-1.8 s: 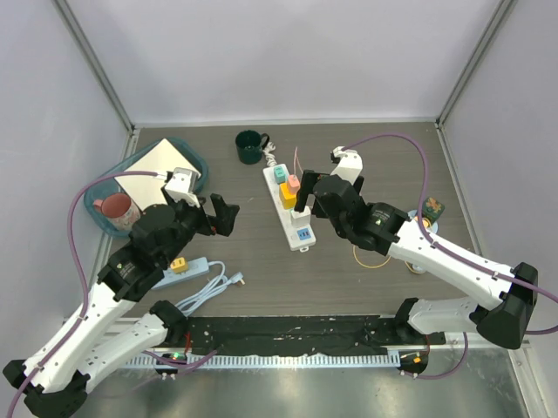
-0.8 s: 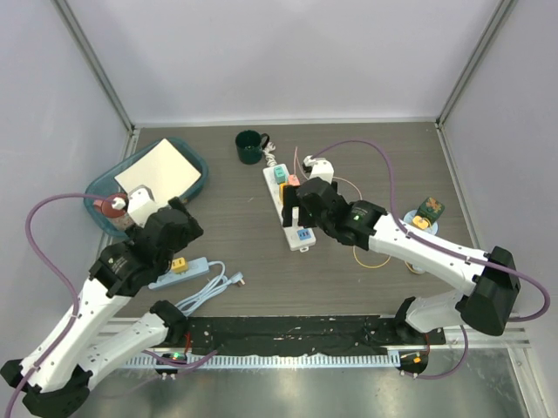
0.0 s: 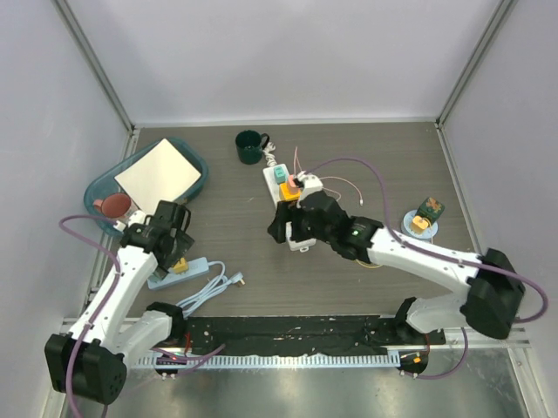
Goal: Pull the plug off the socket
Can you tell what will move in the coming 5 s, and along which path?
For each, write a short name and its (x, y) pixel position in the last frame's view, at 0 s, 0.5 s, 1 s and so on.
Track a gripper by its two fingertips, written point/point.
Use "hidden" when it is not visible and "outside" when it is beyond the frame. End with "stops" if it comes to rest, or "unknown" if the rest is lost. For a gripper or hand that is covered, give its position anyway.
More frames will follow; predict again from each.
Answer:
light blue power strip: (178, 273) (178, 273) (178, 273) (178, 273) (178, 273) (178, 273) (178, 273) (183, 269) (193, 262) (202, 255) (203, 255)
small yellow plug: (179, 265) (179, 265) (179, 265) (179, 265) (179, 265) (179, 265) (179, 264) (184, 259) (194, 252) (203, 244) (205, 244)
robot's left gripper: (166, 269)/(184, 248) (162, 267)/(180, 246) (159, 273)/(173, 247) (157, 271)/(170, 244) (159, 274)/(172, 247) (150, 271)/(163, 243) (148, 271)/(159, 242) (159, 271)/(170, 246) (181, 257)/(191, 237) (189, 255)/(201, 232) (199, 251)/(209, 233)
robot's right gripper: (269, 230)/(290, 225) (215, 249)/(232, 241) (207, 270)/(217, 250) (202, 277)/(206, 252) (197, 277)/(199, 252) (197, 278)/(196, 256) (198, 277)/(198, 258) (210, 268)/(214, 253) (216, 261)/(224, 248) stops

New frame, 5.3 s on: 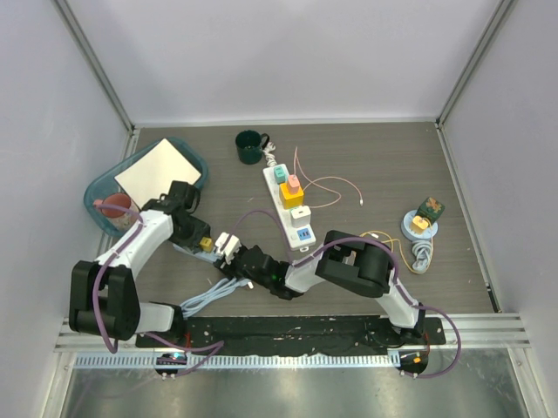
light blue power strip: (203, 255) (204, 255) (206, 254) (209, 256) (214, 258) (216, 259) (215, 259) (214, 259) stops
robot's right gripper: (216, 261)/(224, 248) (216, 261)/(225, 248) (216, 260)/(224, 248) (218, 261)/(226, 249) (226, 267)/(236, 251) (229, 256)/(231, 253) (218, 267)/(231, 248) (219, 264)/(227, 253) (218, 264)/(226, 252) stops

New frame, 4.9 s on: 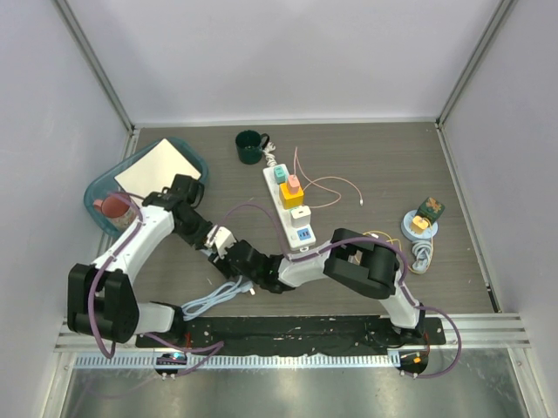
robot's right gripper: (218, 260)/(226, 249) (216, 255)/(224, 244) (216, 255)/(225, 244) (221, 261)/(230, 250) (217, 257)/(227, 246) (221, 258)/(230, 247) (219, 256)/(228, 245) (232, 270)/(243, 257) (234, 269)/(243, 259) (230, 267)/(240, 257) (226, 268)/(237, 259)

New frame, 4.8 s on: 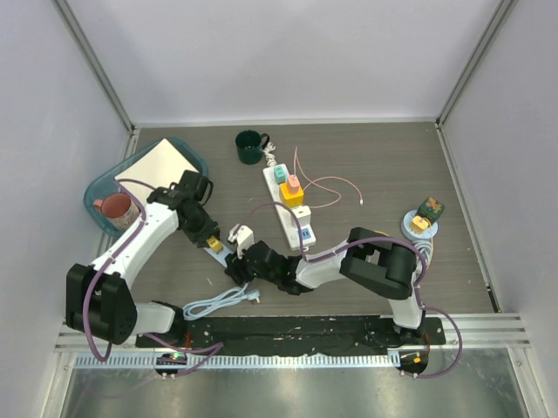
light blue power strip: (222, 257) (222, 257) (222, 258) (221, 255) (222, 253) (224, 255) (231, 254) (234, 255) stops
small yellow plug: (214, 244) (214, 243) (215, 244) (213, 240) (213, 239) (227, 210) (231, 211) (235, 210) (240, 207) stops
small teal plug: hidden hidden hidden hidden hidden (210, 236) (220, 232) stops
robot's left gripper: (210, 244)/(216, 239) (211, 240)/(217, 236) (213, 245)/(220, 241) (210, 242)/(217, 238) (209, 238)/(217, 234) (222, 208)/(230, 205) (227, 210)/(235, 208) (213, 205)/(236, 197) (202, 223)/(222, 210) (210, 234)/(228, 218) (215, 240)/(229, 227)
robot's right gripper: (228, 269)/(239, 258) (225, 268)/(236, 259) (229, 271)/(240, 263) (224, 270)/(236, 264) (225, 270)/(237, 265) (236, 278)/(248, 270) (242, 275)/(257, 265) (252, 274)/(270, 260) (242, 268)/(258, 249) (237, 266)/(248, 251) (238, 264)/(247, 253)

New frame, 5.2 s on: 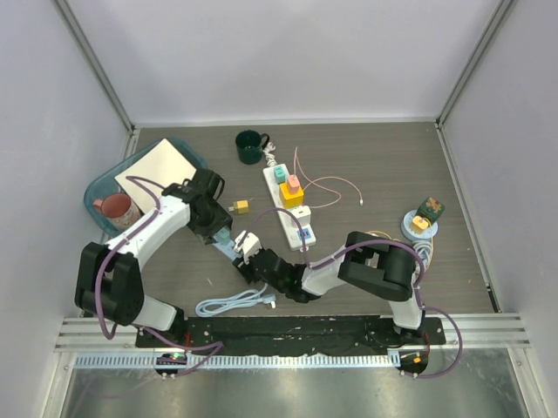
light blue power strip: (237, 258) (237, 258) (233, 255) (226, 251) (225, 250) (224, 250) (219, 250) (207, 249) (199, 247) (208, 246) (209, 246)
small teal plug: (222, 235) (222, 236) (219, 232) (214, 227) (212, 224) (211, 219) (207, 210) (199, 196) (194, 194) (198, 197) (211, 205)
robot's left gripper: (216, 240)/(229, 228) (216, 242)/(228, 231) (218, 239)/(225, 233) (211, 228)/(219, 223) (210, 231)/(217, 225) (211, 217)/(218, 212) (205, 214)/(213, 209) (193, 195)/(201, 189) (189, 194)/(197, 188) (193, 196)/(202, 192) (210, 205)/(219, 204)
robot's right gripper: (238, 263)/(247, 253) (237, 263)/(247, 253) (235, 262)/(245, 252) (224, 256)/(235, 247) (224, 257)/(235, 248) (221, 257)/(233, 250) (224, 261)/(235, 253) (203, 259)/(213, 248) (205, 259)/(217, 242) (229, 271)/(247, 247) (257, 264)/(281, 245)

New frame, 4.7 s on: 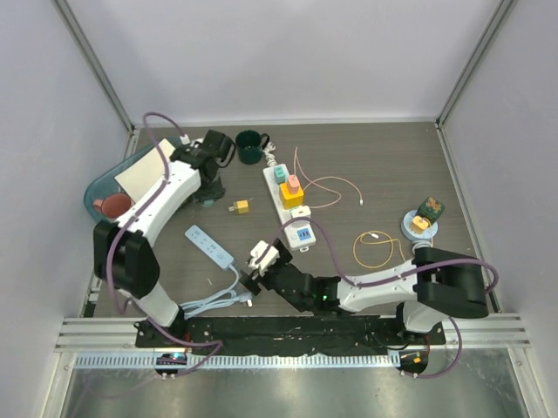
small teal plug: (208, 201) (214, 209) (218, 213) (222, 213) (224, 213) hidden (223, 212) (223, 212) hidden hidden hidden
robot's left gripper: (204, 201)/(213, 199) (212, 208)/(221, 207) (215, 214)/(224, 213) (215, 213)/(231, 212) (241, 206)/(262, 199) (262, 222)/(278, 216) (268, 234)/(289, 231) (269, 235)/(285, 230) (272, 208)/(278, 205) (277, 214)/(283, 210) (277, 213)/(283, 210)
robot's right gripper: (241, 269)/(262, 246) (266, 257)/(292, 240) (274, 254)/(302, 239) (282, 248)/(311, 236) (312, 213)/(342, 211) (305, 206)/(334, 201) (302, 209)/(331, 203) (295, 209)/(322, 203) (291, 208)/(318, 202) (292, 212)/(318, 206) (292, 218)/(315, 212)

